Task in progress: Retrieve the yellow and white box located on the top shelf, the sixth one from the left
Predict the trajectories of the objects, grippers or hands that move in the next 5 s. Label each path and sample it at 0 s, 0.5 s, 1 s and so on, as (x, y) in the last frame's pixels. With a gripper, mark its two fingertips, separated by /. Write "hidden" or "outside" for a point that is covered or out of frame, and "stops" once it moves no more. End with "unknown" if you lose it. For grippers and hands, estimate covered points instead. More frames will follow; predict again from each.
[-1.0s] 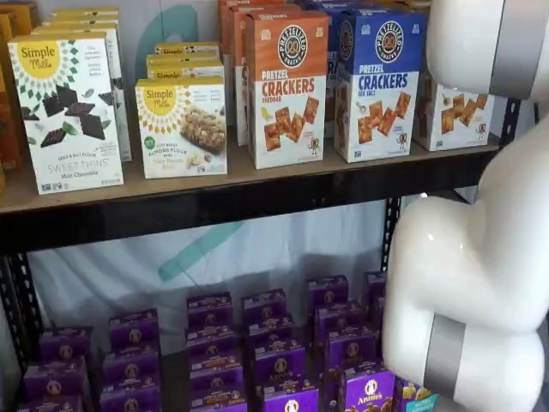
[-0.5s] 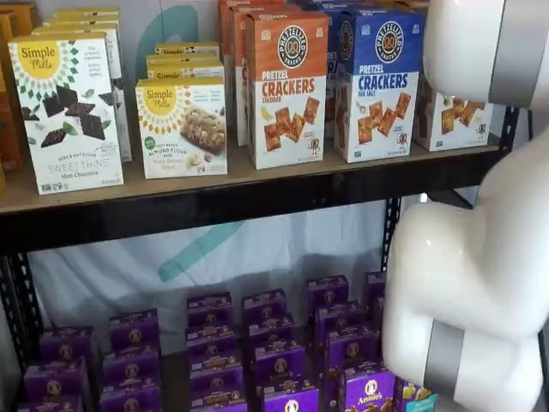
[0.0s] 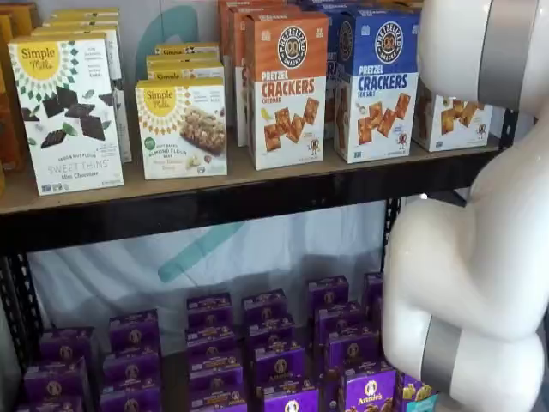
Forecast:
robot gripper: (442, 76)/(517, 70) (439, 74)/(515, 69) (439, 69)/(513, 64) (438, 64)/(511, 59) (437, 61)/(509, 55) (437, 58)/(509, 53) (437, 58)/(509, 52) (437, 57)/(508, 51) (437, 57)/(505, 52) (437, 58)/(502, 53) (438, 58)/(499, 53)

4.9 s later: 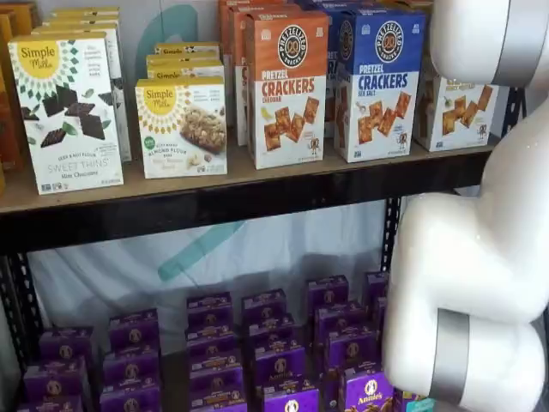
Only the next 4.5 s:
yellow and white pretzel crackers box: (461, 76) (462, 76) (462, 76) (463, 76) (464, 76) (467, 75) (476, 74) (490, 89) (487, 109) (478, 125)
robot gripper: (437, 58)/(499, 53) (438, 58)/(500, 53) (438, 58)/(500, 53) (439, 58)/(501, 53) (439, 58)/(501, 53) (442, 58)/(504, 53) (451, 57)/(514, 52) (463, 71)/(529, 66) (458, 90)/(529, 84) (447, 105)/(521, 99)

